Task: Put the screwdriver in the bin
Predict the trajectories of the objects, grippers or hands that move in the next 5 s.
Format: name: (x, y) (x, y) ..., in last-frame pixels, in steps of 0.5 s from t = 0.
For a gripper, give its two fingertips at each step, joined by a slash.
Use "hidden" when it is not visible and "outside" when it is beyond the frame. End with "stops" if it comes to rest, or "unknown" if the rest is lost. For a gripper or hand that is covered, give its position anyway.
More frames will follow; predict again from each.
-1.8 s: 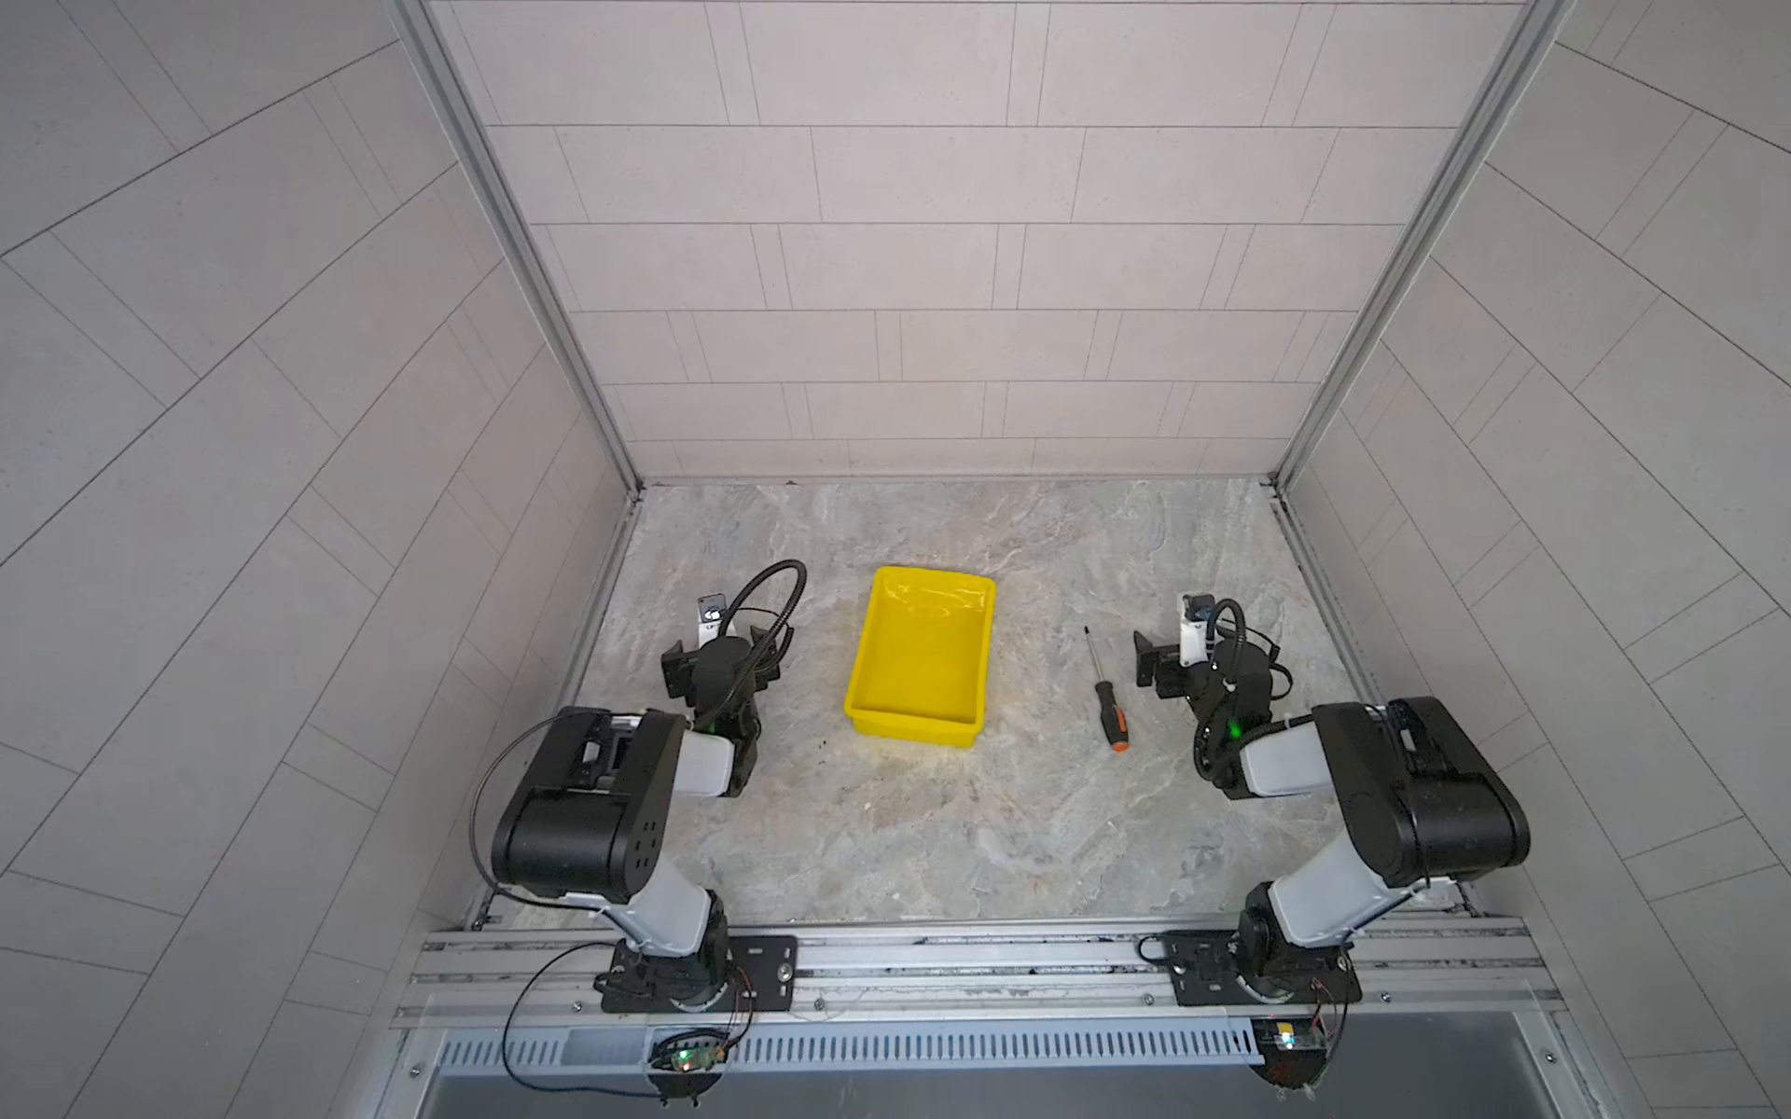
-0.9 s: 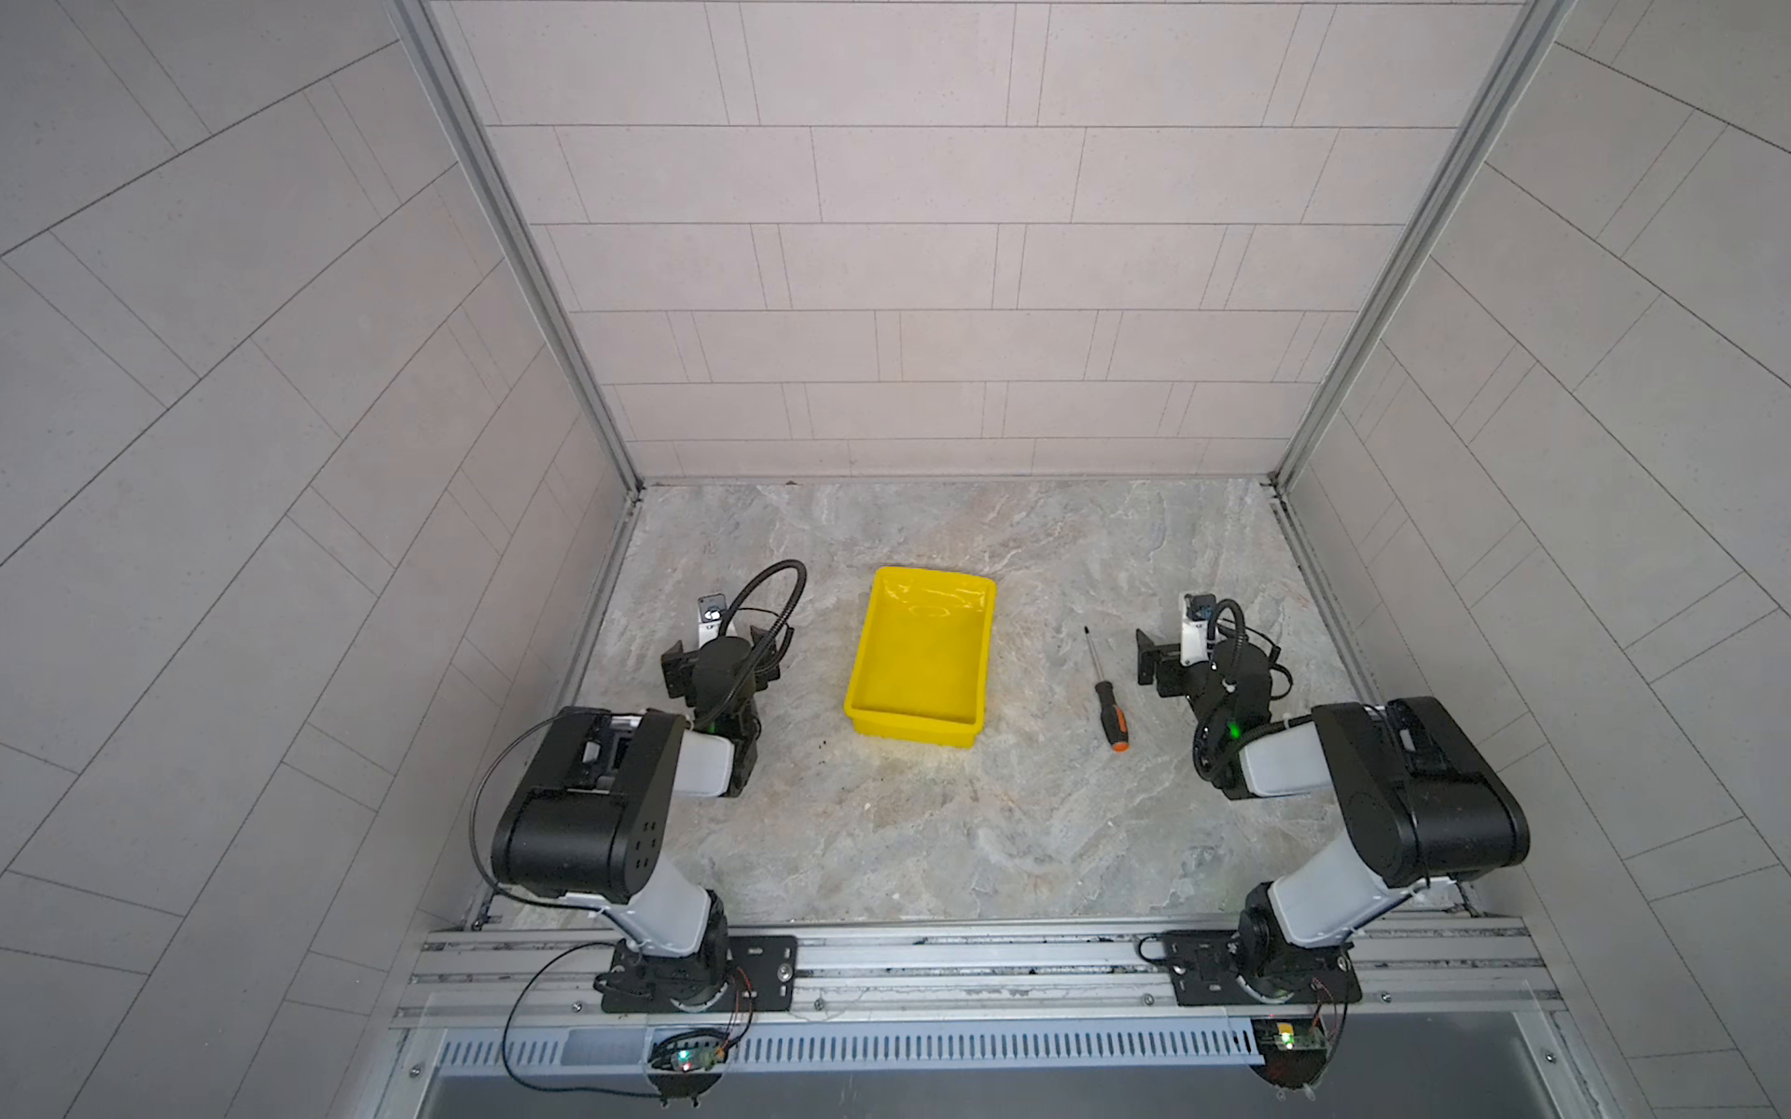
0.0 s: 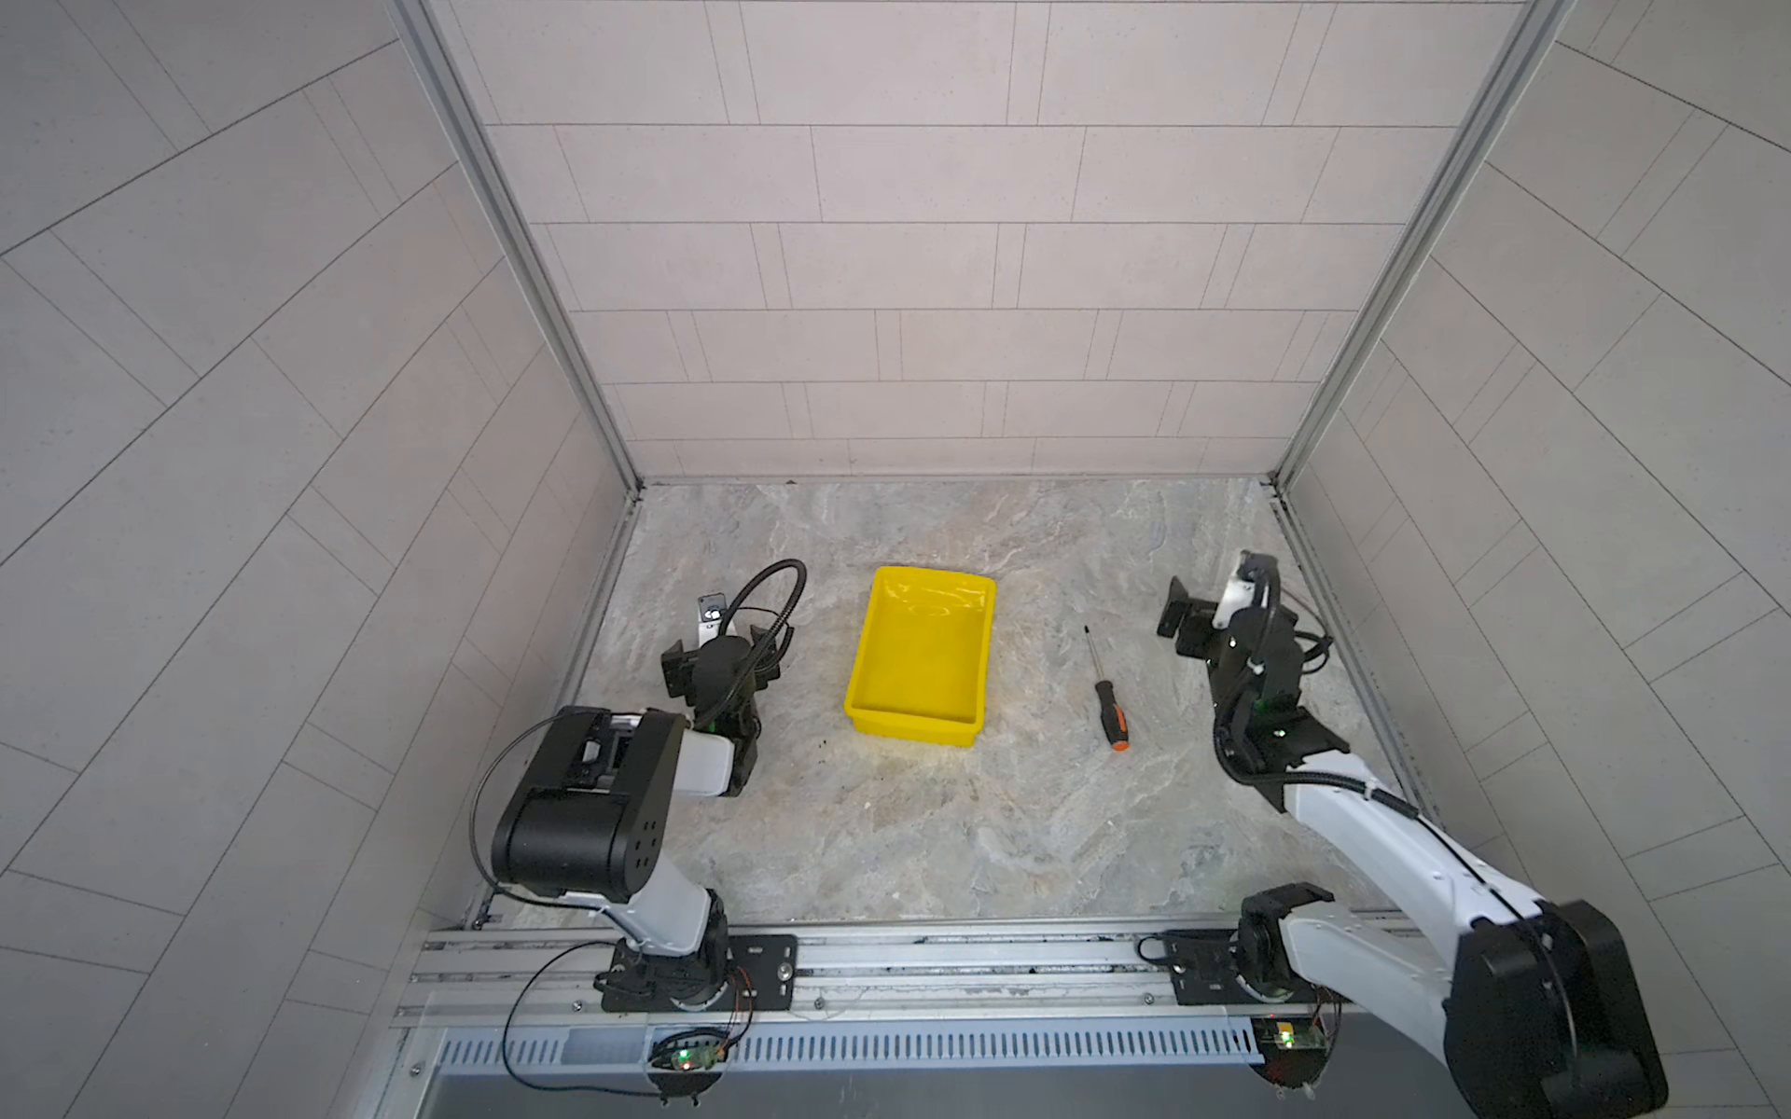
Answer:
black and orange screwdriver: (1105, 694) (1105, 694) (1105, 694) (1105, 694) (1105, 694) hidden (1097, 697) (1097, 698) (1086, 697) (1034, 683) (944, 658)
left gripper: (677, 646)/(786, 629) (677, 646)/(786, 629) (684, 636)/(795, 628) (684, 664)/(788, 667) (676, 702)/(774, 709) (666, 724)/(758, 717) (659, 746)/(743, 726) stops
right gripper: (1173, 582)/(1273, 596) (1147, 678)/(1245, 678) (1131, 716)/(1227, 711) (1105, 712)/(1196, 706) (1080, 712)/(1161, 705) (1079, 719)/(1146, 711) (1080, 720)/(1134, 713) (1083, 719)/(1123, 713) (1077, 715)/(1107, 709) (1029, 699)/(1057, 693) (943, 673)/(971, 668)

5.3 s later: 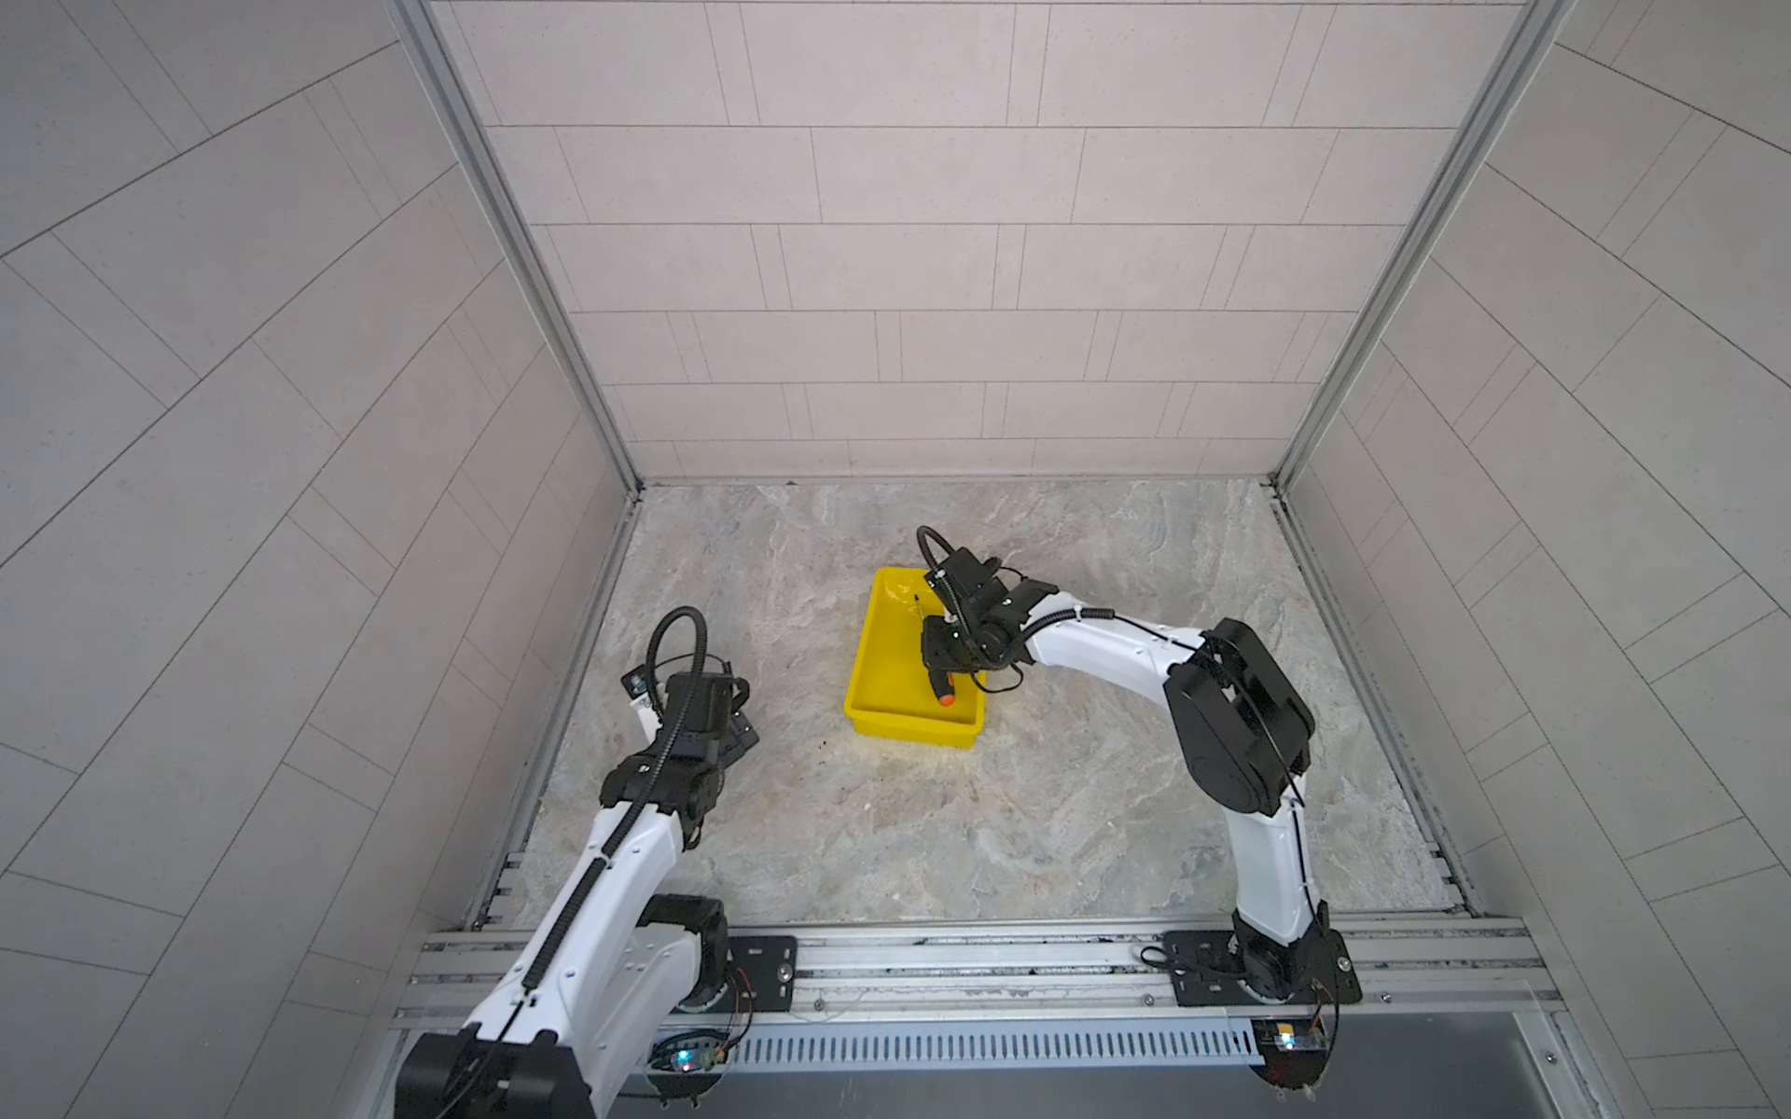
black and orange screwdriver: (932, 655) (904, 666) (882, 666) stops
left gripper: (669, 753)/(756, 736) (669, 753)/(756, 736) (670, 753)/(757, 736) (673, 751)/(759, 735) (674, 749)/(762, 732) (675, 746)/(765, 729) (679, 742)/(769, 725) (672, 716)/(761, 691) (653, 664)/(768, 619) (665, 642)/(780, 599) (674, 647)/(789, 614)
right gripper: (929, 663)/(957, 657) (926, 652)/(991, 646) (1029, 617)/(1112, 608) (1127, 628)/(1222, 627) (1154, 628)/(1257, 632) (1147, 646)/(1247, 647) (1160, 659)/(1258, 666) (1161, 624)/(1254, 632) stops

